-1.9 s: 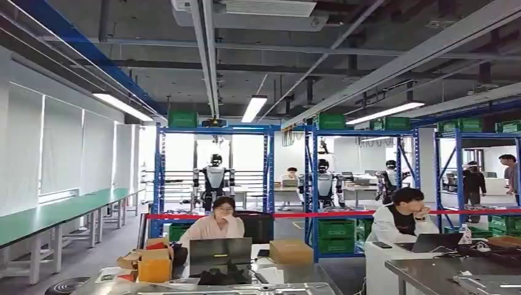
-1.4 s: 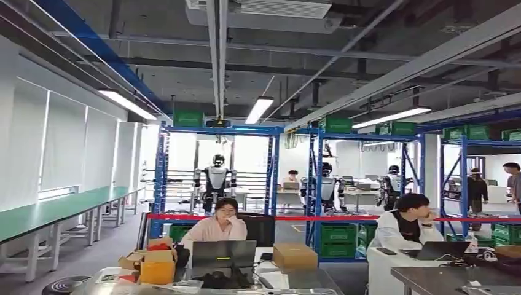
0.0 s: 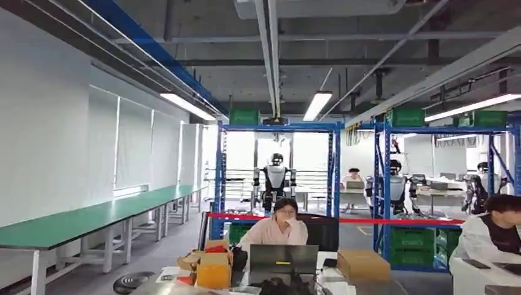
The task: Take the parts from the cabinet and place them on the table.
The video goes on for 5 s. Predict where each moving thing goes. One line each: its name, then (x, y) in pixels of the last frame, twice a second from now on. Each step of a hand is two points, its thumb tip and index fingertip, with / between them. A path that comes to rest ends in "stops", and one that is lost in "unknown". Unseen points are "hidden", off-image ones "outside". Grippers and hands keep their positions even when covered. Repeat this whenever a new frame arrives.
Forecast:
woman's right hand (as seen in image): (291, 219)/(285, 220) (295, 223)/(289, 225) (298, 225)/(291, 227) (291, 222)/(285, 225) (288, 227)/(281, 229) (284, 231)/(276, 233) (277, 232)/(269, 234) (270, 233)/(262, 235) (263, 234)/(255, 236) (257, 236)/(248, 238) (259, 239)/(250, 242)

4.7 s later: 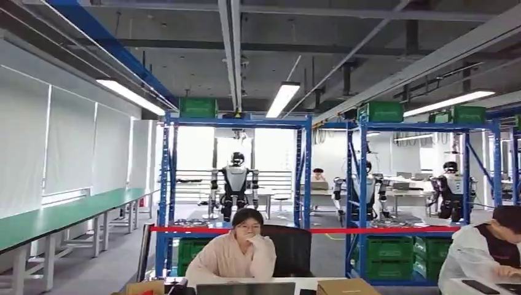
man's left hand (as seen in image): (514, 270)/(520, 271) (515, 270)/(520, 272) (515, 269)/(520, 271) outside outside outside outside outside outside outside (508, 237)/(515, 233)

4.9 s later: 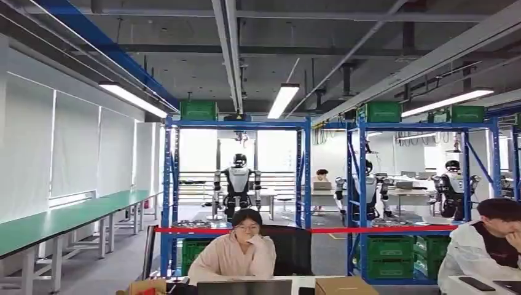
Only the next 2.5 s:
woman's right hand (as seen in image): (255, 236)/(247, 240) (258, 235)/(251, 237) (257, 234)/(251, 235) (256, 233)/(251, 234) (255, 231)/(251, 232) (257, 227)/(253, 228)
man's left hand (as seen in image): (510, 237)/(516, 233) (500, 240)/(508, 235) (488, 236)/(495, 232) (474, 233)/(481, 229) (460, 230)/(467, 227) (454, 227)/(460, 224)

